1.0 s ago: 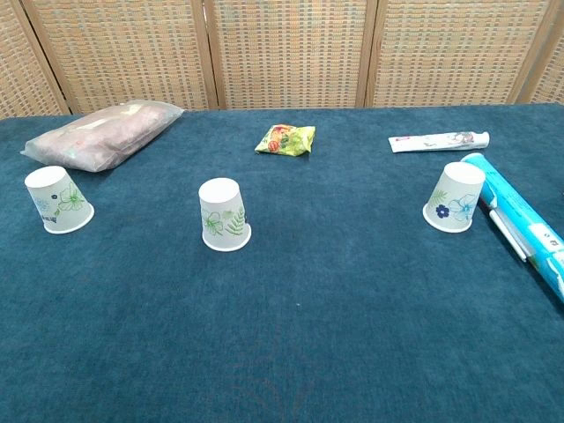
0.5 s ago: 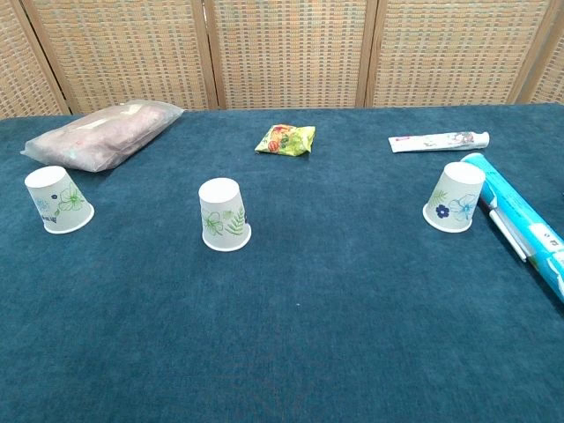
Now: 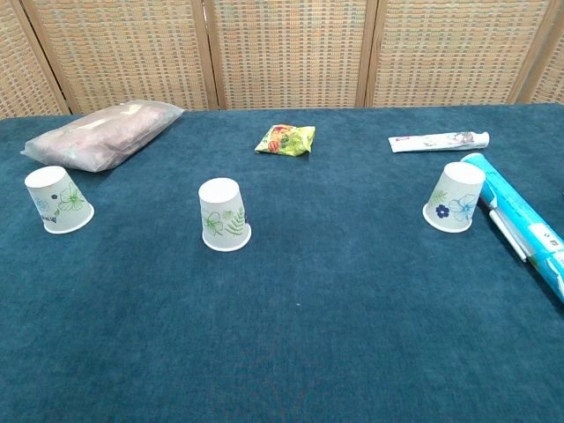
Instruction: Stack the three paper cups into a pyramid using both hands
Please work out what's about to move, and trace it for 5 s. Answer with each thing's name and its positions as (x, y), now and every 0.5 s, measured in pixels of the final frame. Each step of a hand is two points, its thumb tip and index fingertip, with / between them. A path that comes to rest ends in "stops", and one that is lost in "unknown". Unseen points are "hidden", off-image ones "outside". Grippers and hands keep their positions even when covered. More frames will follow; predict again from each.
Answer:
white paper cup with green flower and dark lettering: (60, 200) (60, 200) (56, 188) (102, 185) (152, 195) (162, 192) (170, 211) stops
white paper cup with blue flowers: (454, 197) (454, 197) (454, 197) (454, 197) (454, 197) (454, 197) (454, 197) (454, 197) (454, 197) (452, 196) (443, 186)
left robot hand: outside (36, 214)/(68, 151) (44, 194)/(61, 155) (91, 191)/(108, 155) (141, 201)/(162, 165) (151, 197)/(172, 162) (152, 216)/(193, 139) outside outside outside outside
right robot hand: outside outside outside outside outside outside outside outside outside (481, 199)/(440, 137) (446, 182)/(427, 151)

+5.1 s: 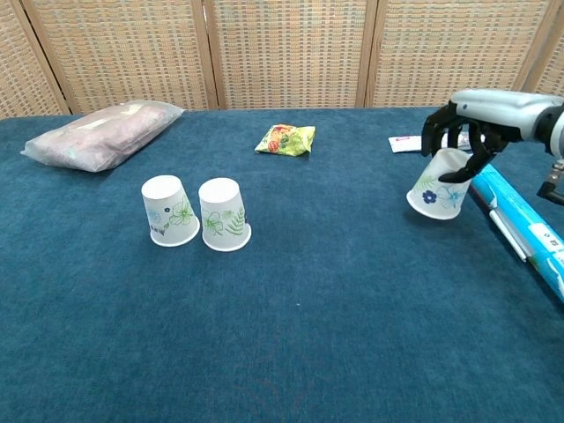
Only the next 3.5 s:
white paper cup with blue flowers: (441, 184) (305, 84) (210, 125) (184, 151) (184, 159) (179, 165) stops
right robot hand: (439, 179)/(425, 154) (300, 78)/(279, 49) (195, 124)/(176, 98) (166, 150)/(147, 125) (166, 158)/(144, 132) (178, 149)/(129, 89) (348, 87)/(304, 20) outside

